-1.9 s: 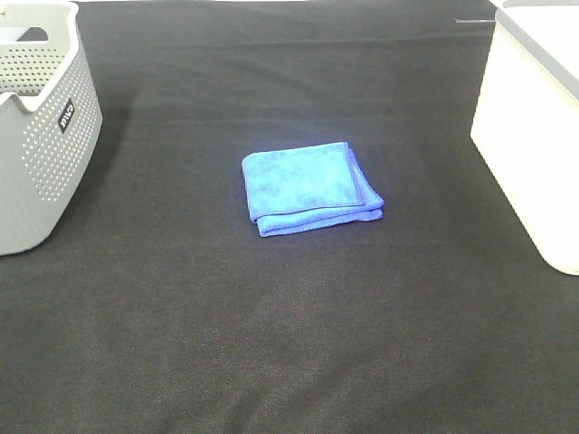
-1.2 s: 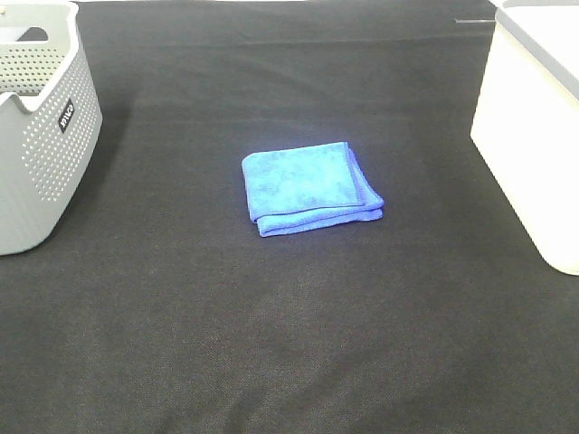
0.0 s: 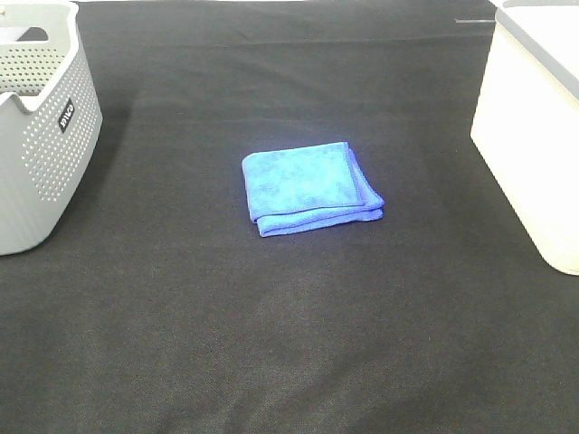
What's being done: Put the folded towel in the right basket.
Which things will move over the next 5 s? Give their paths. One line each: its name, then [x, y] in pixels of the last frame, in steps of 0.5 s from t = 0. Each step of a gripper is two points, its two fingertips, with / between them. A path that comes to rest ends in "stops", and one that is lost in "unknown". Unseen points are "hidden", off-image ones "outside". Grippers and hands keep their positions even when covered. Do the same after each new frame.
blue folded towel: [310, 188] [310, 188] [310, 188] [310, 188] [310, 188] [310, 188] [300, 189] [290, 189] [287, 189] [289, 169] hidden
black robot gripper: outside outside [361, 60]/[432, 89] [328, 135]/[383, 161] [342, 165]/[399, 181] [350, 161]/[405, 183] [309, 166]/[363, 186] [273, 172]/[324, 188] [285, 178]/[306, 184] [291, 155]/[303, 158] outside

